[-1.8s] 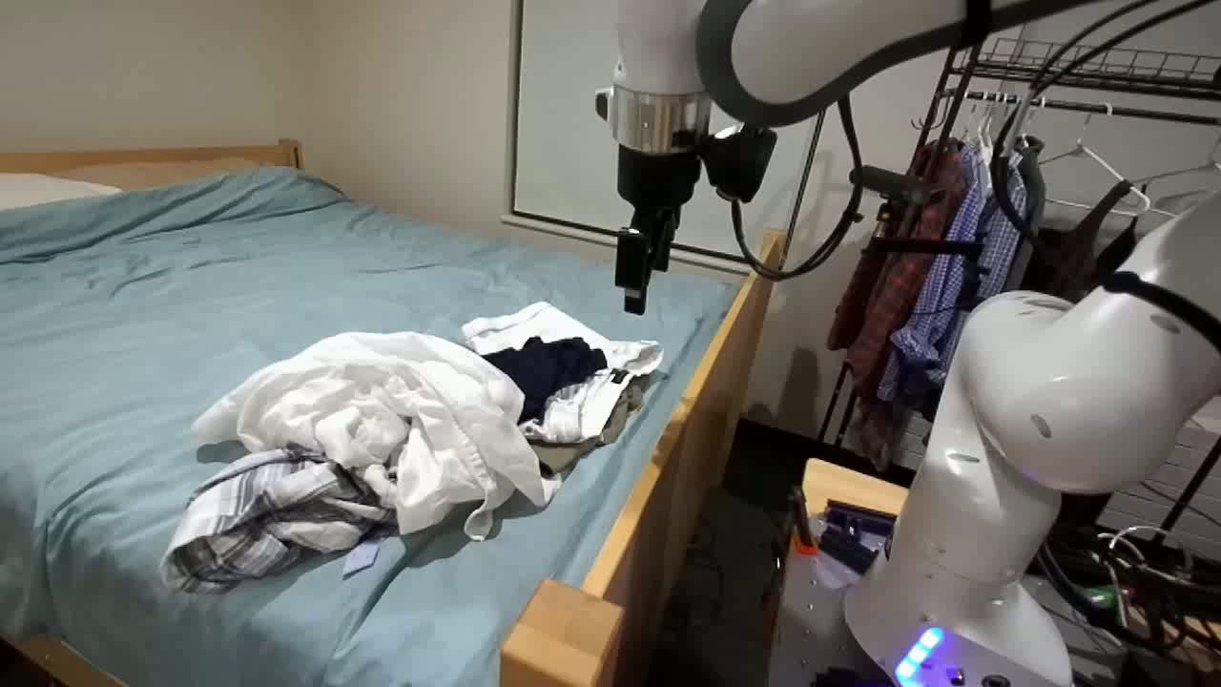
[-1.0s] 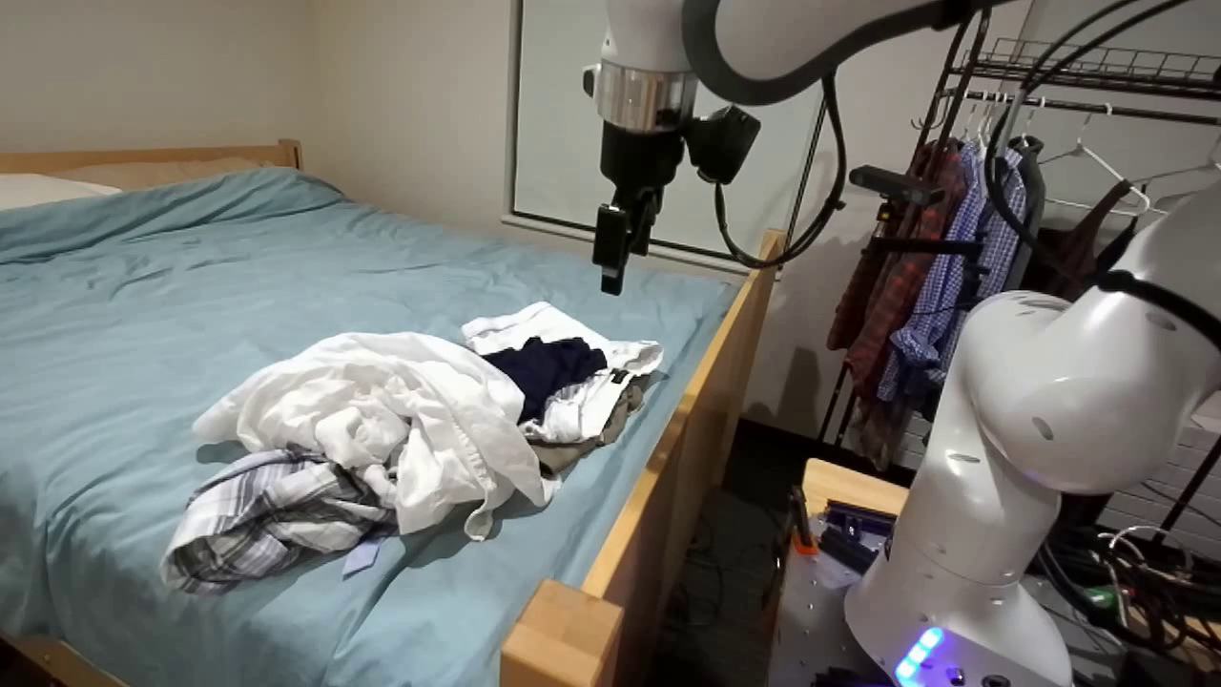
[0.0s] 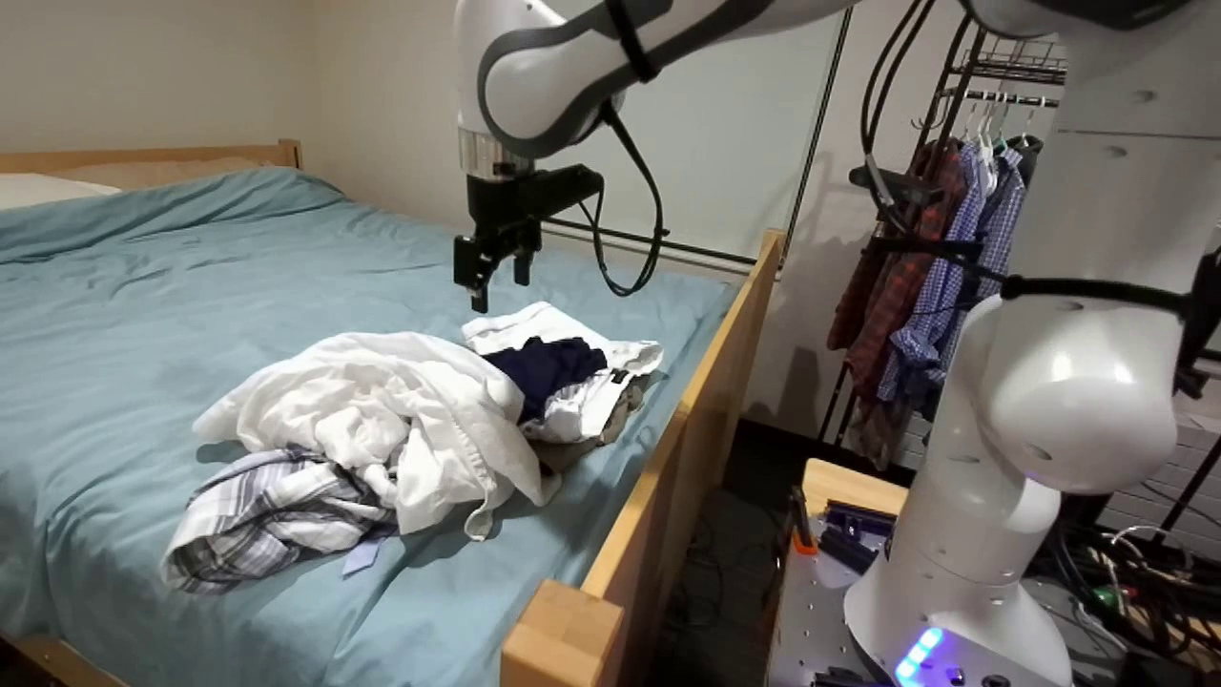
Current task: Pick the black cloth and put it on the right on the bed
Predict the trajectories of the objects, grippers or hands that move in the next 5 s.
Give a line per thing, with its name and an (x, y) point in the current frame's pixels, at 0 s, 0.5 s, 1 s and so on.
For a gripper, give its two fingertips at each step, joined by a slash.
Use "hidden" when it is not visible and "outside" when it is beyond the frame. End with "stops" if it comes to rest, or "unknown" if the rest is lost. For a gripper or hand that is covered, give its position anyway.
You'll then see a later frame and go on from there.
black cloth: (542, 372) (542, 372) (542, 372) (542, 372) (542, 372) (542, 372) (541, 373) (540, 374) (542, 373) (557, 360) (580, 340)
gripper: (522, 284)/(483, 308) (533, 333)/(489, 350) (544, 342)/(497, 350) (553, 340)/(508, 351) (553, 342)/(508, 352) (533, 355)/(486, 367) (530, 374)/(490, 384) (518, 388)/(501, 393) (518, 385)/(514, 386) (559, 341)/(555, 341) (644, 277)/(640, 276)

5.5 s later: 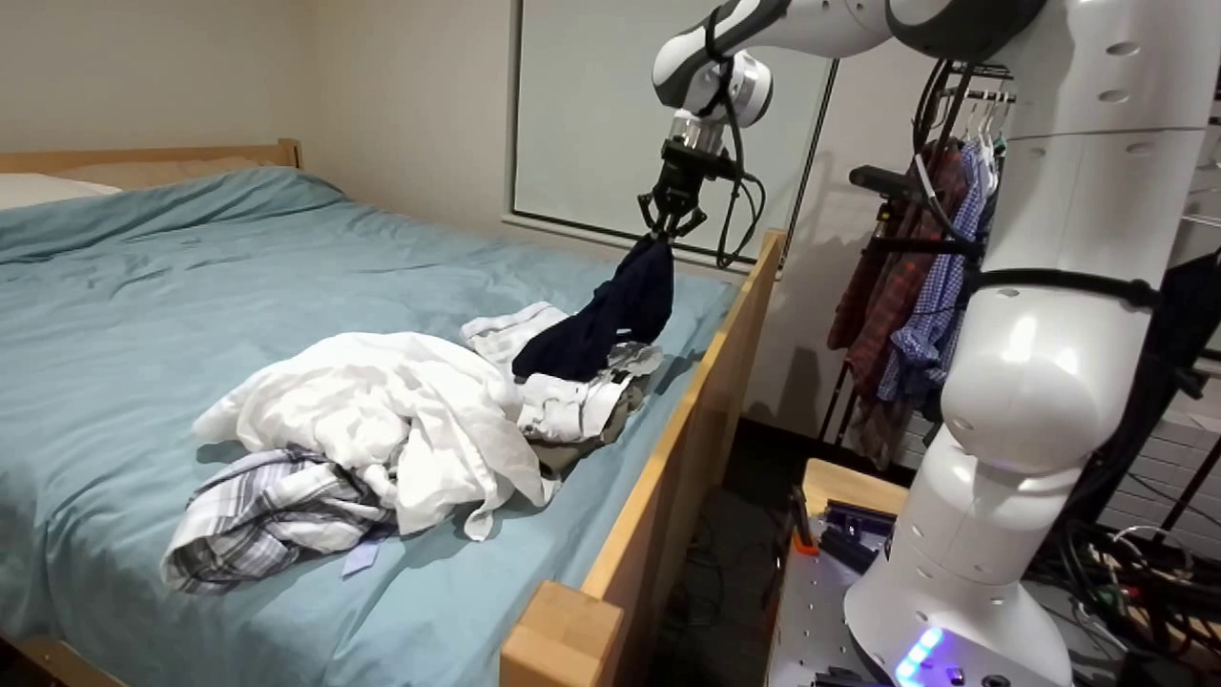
black cloth: (605, 319) (635, 296) (666, 273) (677, 259) (688, 246) (698, 232) (662, 198) (622, 154) (602, 135) (570, 138) (524, 168)
gripper: (659, 256)/(655, 255) (674, 237)/(670, 236) (718, 198)/(714, 196) (746, 160)/(743, 158) (736, 142)/(734, 140) (733, 143)/(731, 141) (694, 113)/(692, 111) (654, 42)/(653, 39) (650, 38)/(648, 35) (581, 32)/(581, 29) (548, 80)/(548, 76)

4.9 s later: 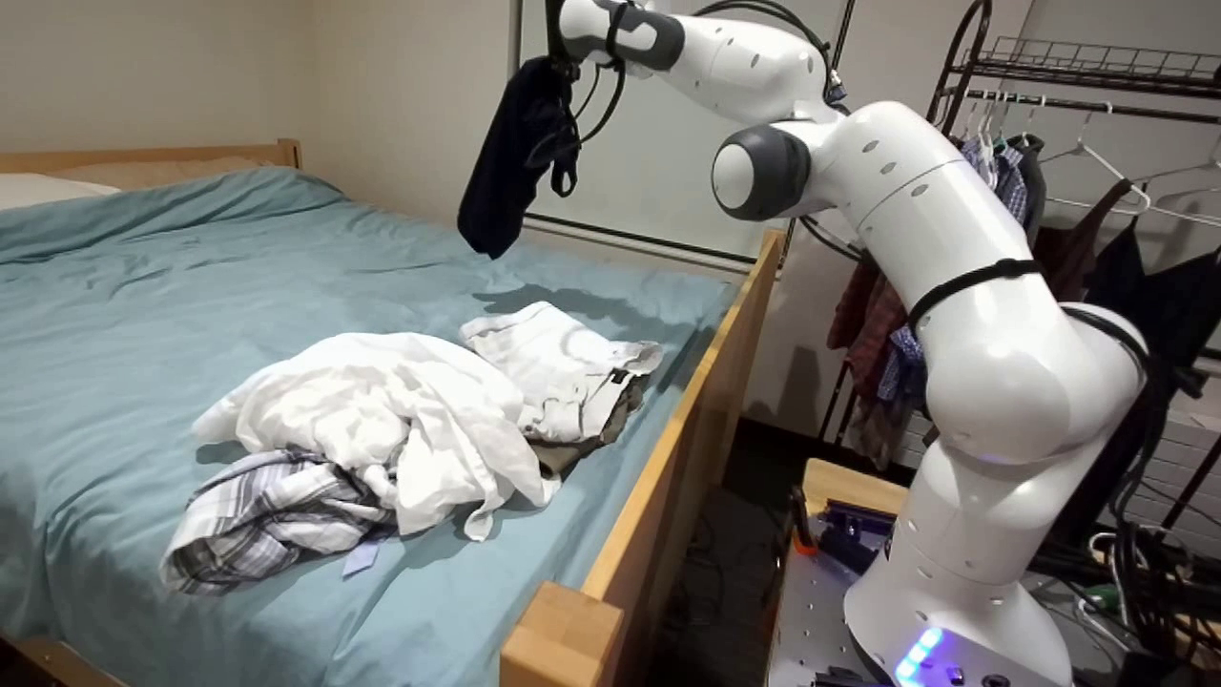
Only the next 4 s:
black cloth: (517, 156) (544, 198) (522, 190) (514, 203) (513, 242) (514, 274) (515, 302) stops
gripper: (548, 68)/(548, 64) (550, 108)/(549, 105) (545, 104)/(545, 100) (534, 110)/(534, 106) (535, 131)/(531, 121) (556, 143)/(543, 119) (579, 124)/(559, 88) (635, 59)/(613, 15) (652, 21)/outside

